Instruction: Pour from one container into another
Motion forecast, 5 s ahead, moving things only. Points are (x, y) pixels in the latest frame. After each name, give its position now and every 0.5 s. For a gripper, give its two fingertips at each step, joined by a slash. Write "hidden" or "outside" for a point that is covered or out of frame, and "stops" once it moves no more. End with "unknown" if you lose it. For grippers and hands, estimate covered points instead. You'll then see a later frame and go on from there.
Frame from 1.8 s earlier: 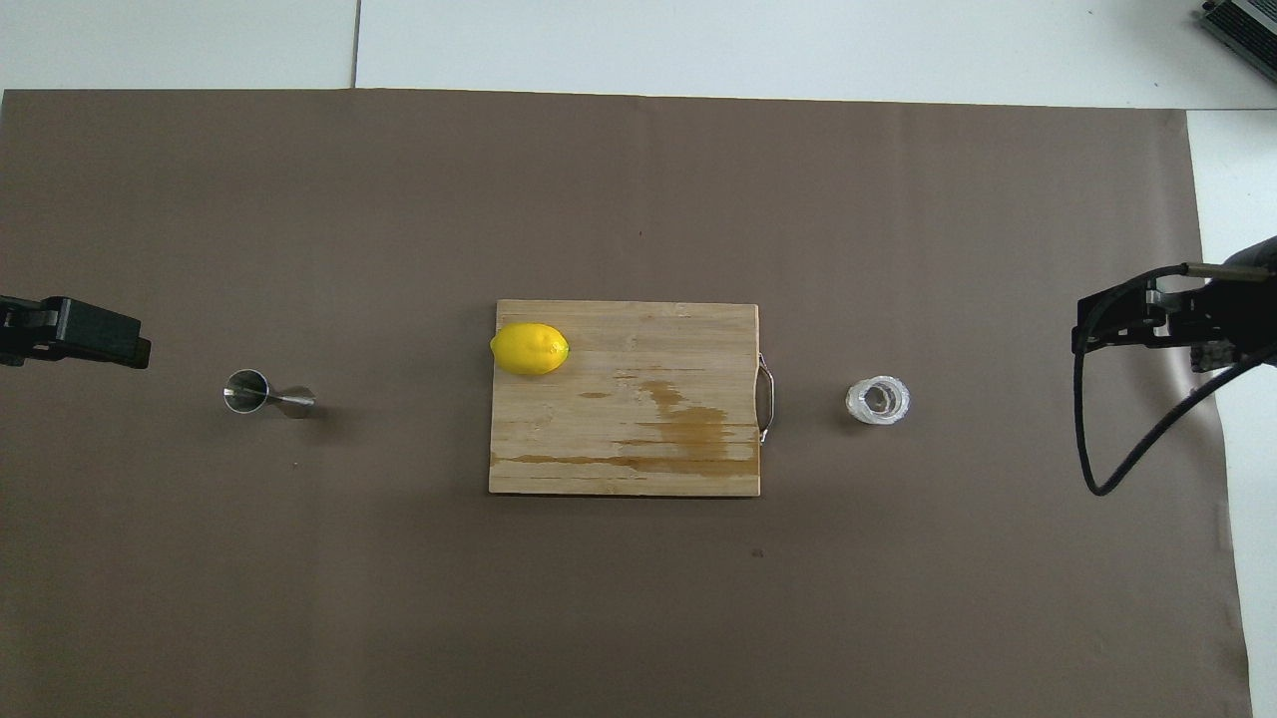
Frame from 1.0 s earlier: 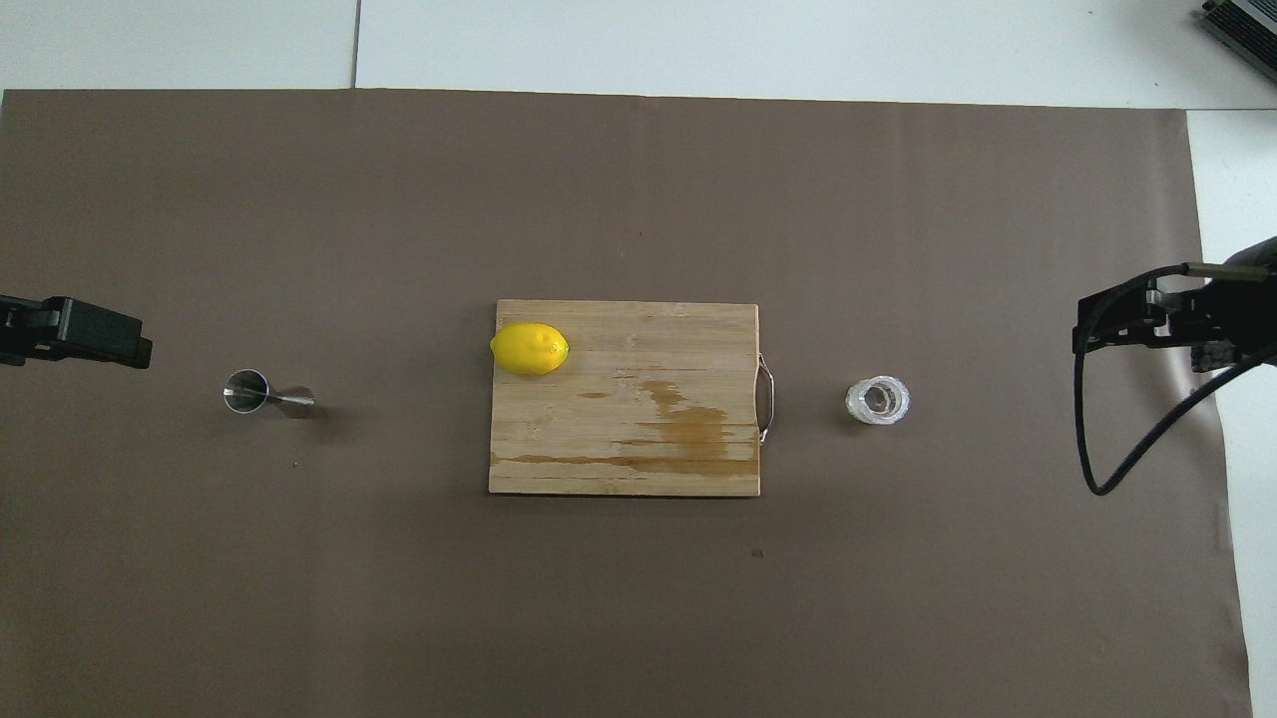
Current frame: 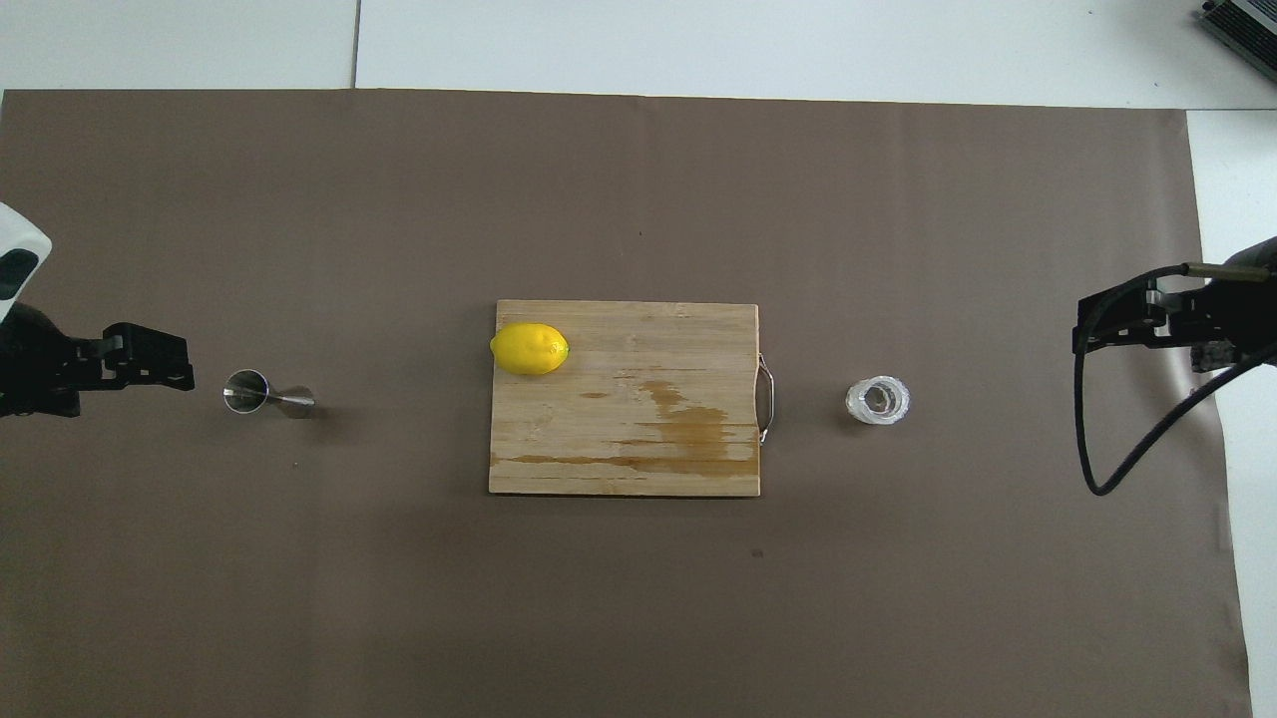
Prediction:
steel jigger: (265, 395) (265, 395) (265, 395) (265, 395) (265, 395) (265, 395) (265, 395) (265, 395) (265, 395) (259, 381) (278, 354)
robot's left gripper: (204, 375)/(105, 411) (215, 348)/(151, 420) (239, 348)/(204, 426) (256, 341)/(234, 417) (261, 353)/(244, 428) (273, 353)/(259, 427) (273, 353)/(260, 424) (276, 361)/(265, 417) (277, 370)/(270, 406) (276, 368)/(270, 400) (292, 330)/(284, 365)

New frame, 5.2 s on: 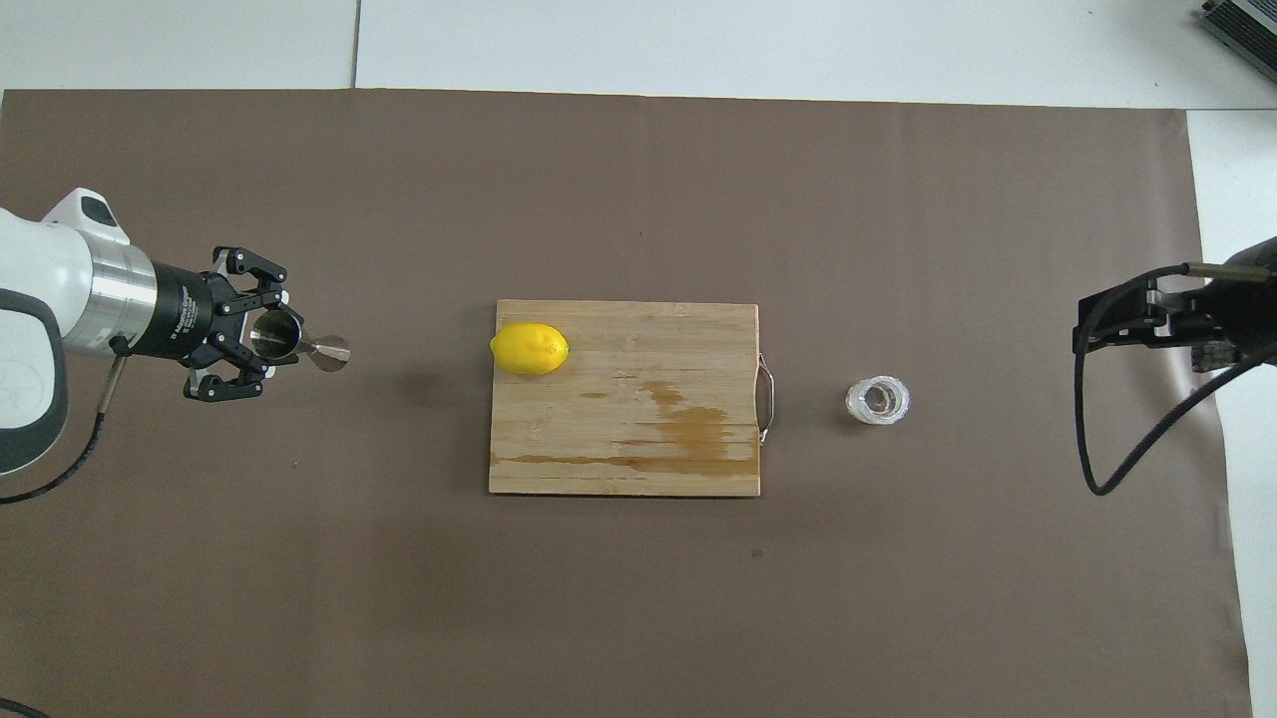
steel jigger: (293, 341) (439, 329) (575, 345) (649, 367) (680, 375) (691, 382) (694, 388) (694, 395) stops
robot's left gripper: (317, 322)/(309, 358) (456, 314)/(456, 352) (584, 329)/(588, 367) (663, 355)/(669, 389) (699, 375)/(706, 408) (692, 375)/(699, 408) (697, 383)/(703, 415) (695, 382)/(702, 416) (682, 358)/(696, 432) (648, 347)/(644, 430) (543, 307)/(506, 389)
robot's right gripper: (1201, 359)/(1085, 343) (1201, 359)/(1085, 342) (1201, 359)/(1085, 342) (1201, 359)/(1084, 343) (1191, 360)/(1075, 345) (1179, 361)/(1064, 348) (1167, 361)/(1052, 350) (1167, 361)/(1052, 350) (1158, 360)/(1043, 354) (1147, 365)/(1042, 389) (1082, 374)/(1009, 433)

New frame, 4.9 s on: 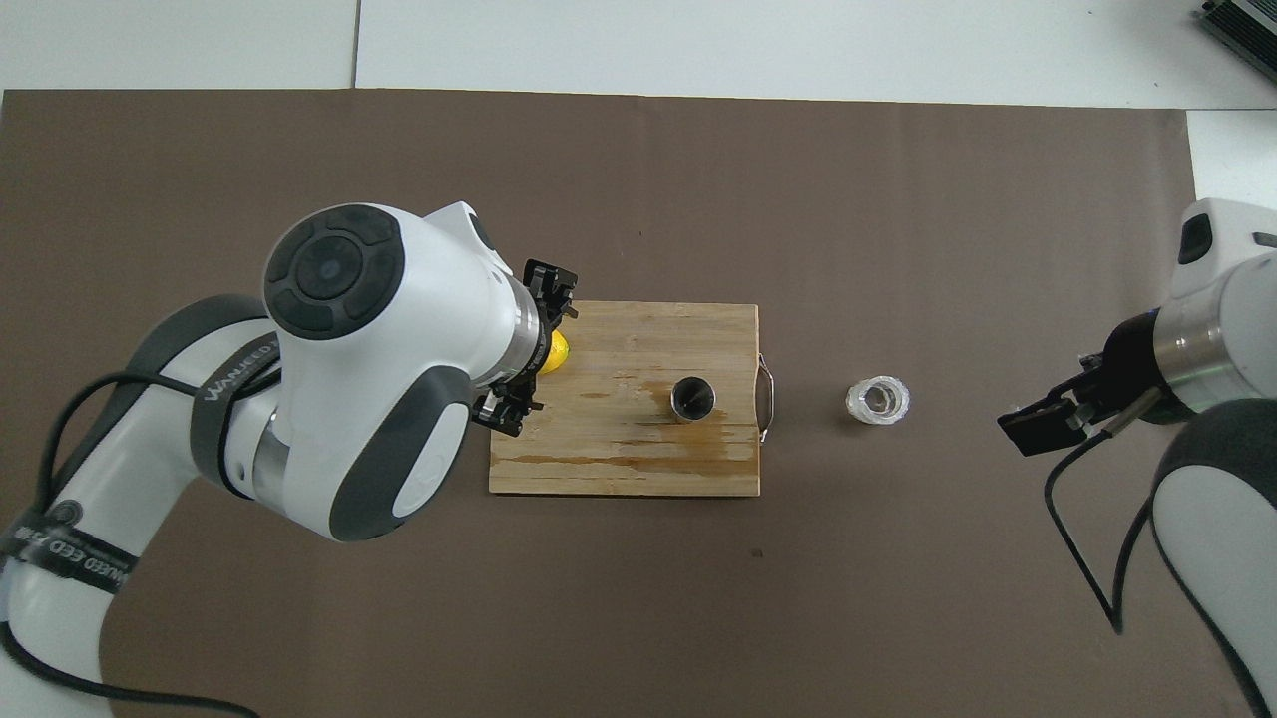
robot's left gripper: (567, 315)/(537, 399) (425, 296)/(359, 363) (308, 318)/(218, 342) (244, 348)/(147, 344) (175, 363)/(68, 350) (167, 362)/(58, 351) (159, 360)/(49, 354) (151, 374)/(38, 367) (160, 385)/(49, 379) stops
robot's right gripper: (1095, 372)/(1015, 425) (1033, 380)/(994, 456) (981, 383)/(962, 460) (953, 370)/(941, 440) (930, 373)/(920, 440) (897, 377)/(891, 444) (885, 383)/(881, 450) (885, 383)/(880, 442) (881, 385)/(877, 438) (879, 390)/(876, 426) (866, 380)/(865, 417)

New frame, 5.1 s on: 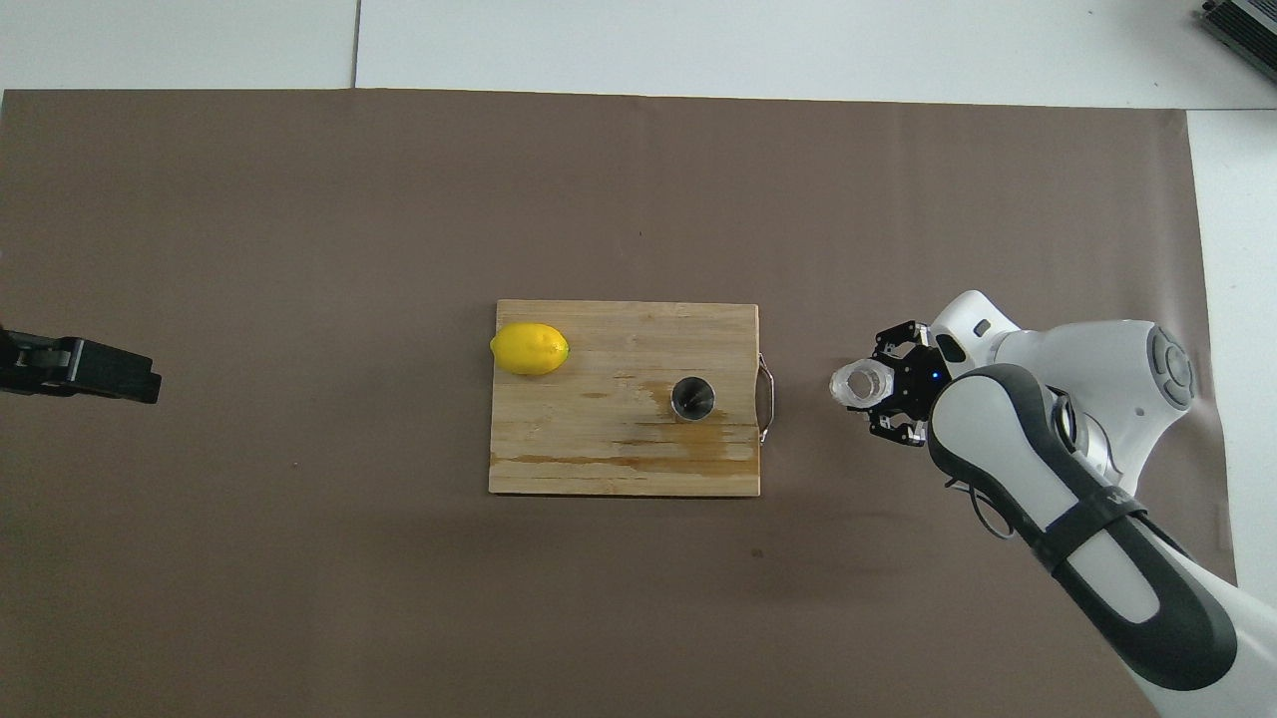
small clear glass: (862, 383) (843, 369) (803, 349) (773, 352) (753, 359) (740, 368) (736, 371) hidden hidden (750, 350) (749, 350)
robot's right gripper: (863, 372)/(860, 410) (837, 348)/(834, 388) (808, 336)/(805, 377) (771, 338)/(769, 380) (763, 342)/(764, 385) (759, 344)/(763, 387) (749, 346)/(757, 388) (749, 340)/(761, 381) (742, 337)/(756, 377) (748, 326)/(766, 365) (743, 330)/(763, 369)

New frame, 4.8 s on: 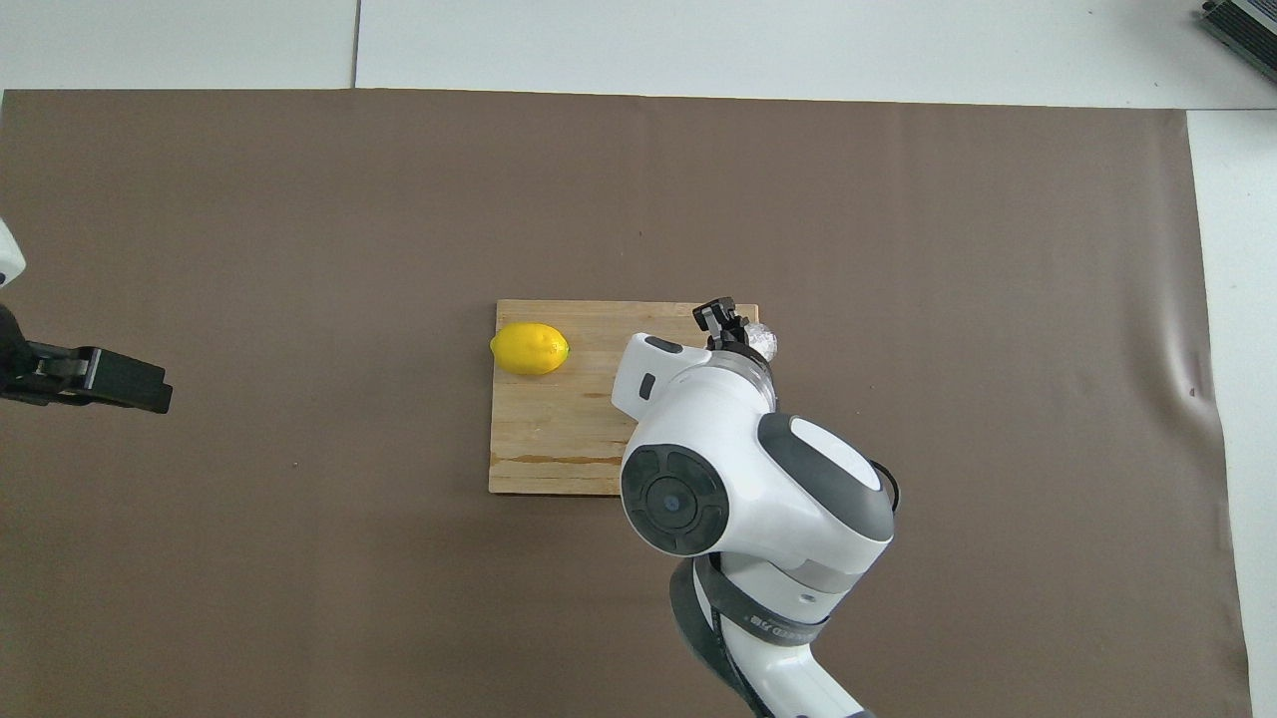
small clear glass: (750, 349) (746, 353) (744, 355) (746, 360) (746, 363) (747, 363) (751, 360) (755, 364) hidden (858, 367) (868, 371)
robot's right gripper: (741, 330)/(761, 369) (741, 330)/(762, 369) (735, 338)/(758, 375) (740, 339)/(764, 376) (740, 340)/(765, 376) (740, 341)/(765, 376) (744, 338)/(769, 374) (746, 345)/(768, 384) (753, 350)/(771, 391) (826, 348)/(836, 389) (891, 362)/(898, 402)

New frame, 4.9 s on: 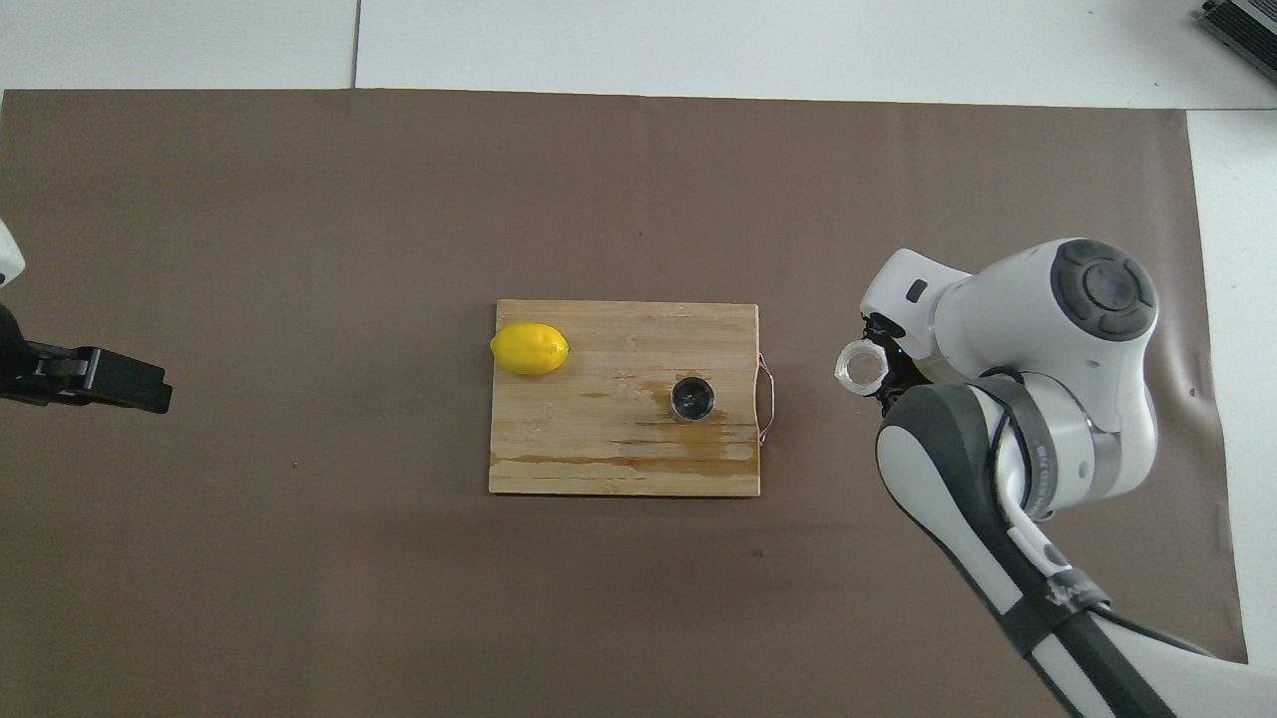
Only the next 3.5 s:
small clear glass: (862, 367) (899, 393) (906, 395) stops
robot's right gripper: (886, 358)/(893, 398) (900, 382)/(906, 420) (908, 387)/(913, 424) (914, 369)/(926, 435) (945, 346)/(958, 420) (1050, 311)/(1028, 396) (1066, 286)/(984, 333) (1159, 312)/(1047, 308)

